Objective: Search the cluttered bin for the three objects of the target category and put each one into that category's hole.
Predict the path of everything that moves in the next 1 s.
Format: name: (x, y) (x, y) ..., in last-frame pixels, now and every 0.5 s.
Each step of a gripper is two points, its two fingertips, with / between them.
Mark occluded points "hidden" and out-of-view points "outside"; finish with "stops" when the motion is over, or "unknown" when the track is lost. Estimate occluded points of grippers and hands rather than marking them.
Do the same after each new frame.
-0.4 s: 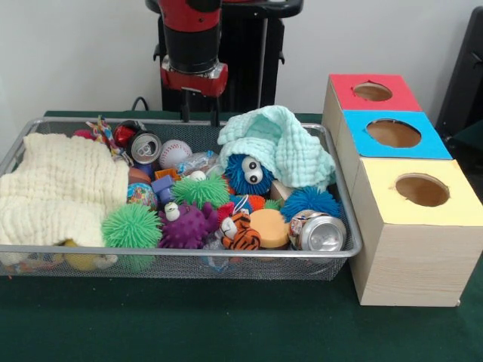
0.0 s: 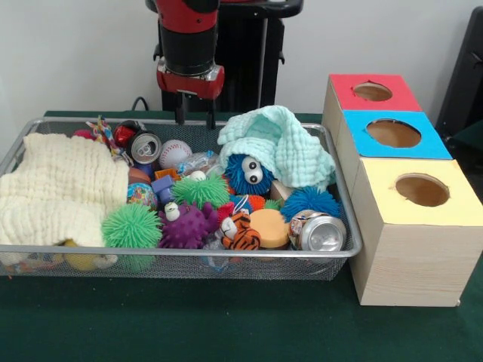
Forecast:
gripper: (204, 126)/(181, 122) (199, 130)/(175, 126) (195, 133)/(171, 129)

